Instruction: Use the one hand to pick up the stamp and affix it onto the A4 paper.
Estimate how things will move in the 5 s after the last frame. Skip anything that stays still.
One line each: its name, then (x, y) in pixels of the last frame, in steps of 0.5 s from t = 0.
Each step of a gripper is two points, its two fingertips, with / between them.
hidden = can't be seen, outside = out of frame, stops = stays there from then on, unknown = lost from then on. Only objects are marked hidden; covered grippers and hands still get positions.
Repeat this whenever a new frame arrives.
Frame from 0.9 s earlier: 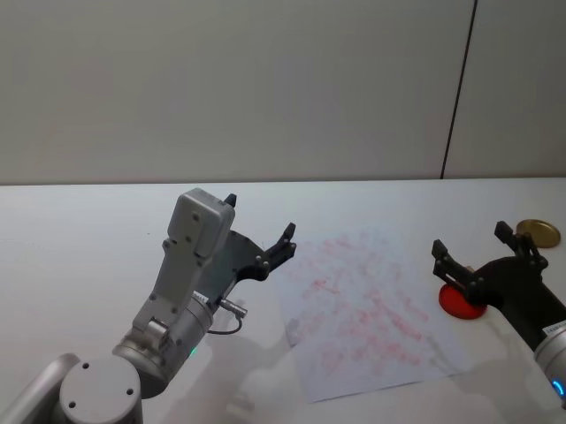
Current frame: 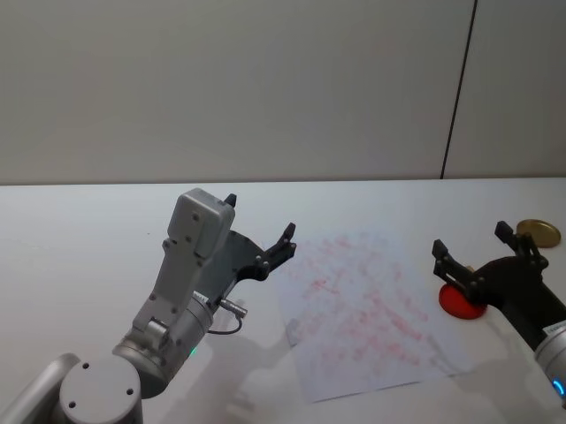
wooden block stamp: (471, 284) (471, 284) (471, 284) (471, 284) (471, 284) (470, 283) (468, 277) (443, 265) (403, 289) (399, 314) (394, 338)
robot's right gripper: (435, 248)/(493, 230) (443, 259)/(500, 240) (443, 279)/(497, 261) (444, 285)/(495, 269) (447, 289)/(492, 276) (456, 287)/(478, 281) (460, 280)/(472, 277) (432, 269)/(443, 264) (395, 293)/(405, 287) (386, 322)/(397, 315) (386, 344)/(396, 336)

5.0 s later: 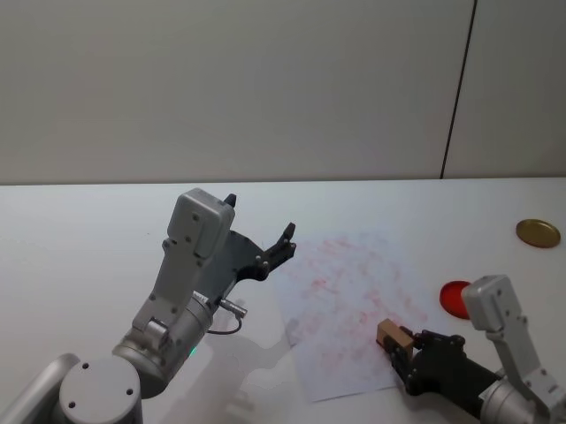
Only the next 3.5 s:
wooden block stamp: (394, 338) (399, 323) (403, 307) (414, 292) (447, 275) (458, 275) (464, 280) (470, 285)
robot's right gripper: (386, 344)/(396, 336) (385, 348)/(395, 341) (388, 340)/(397, 333) (407, 292)/(418, 285) (442, 275)/(453, 269) (459, 281)/(470, 276) (459, 283)/(475, 276) (447, 284)/(485, 268)

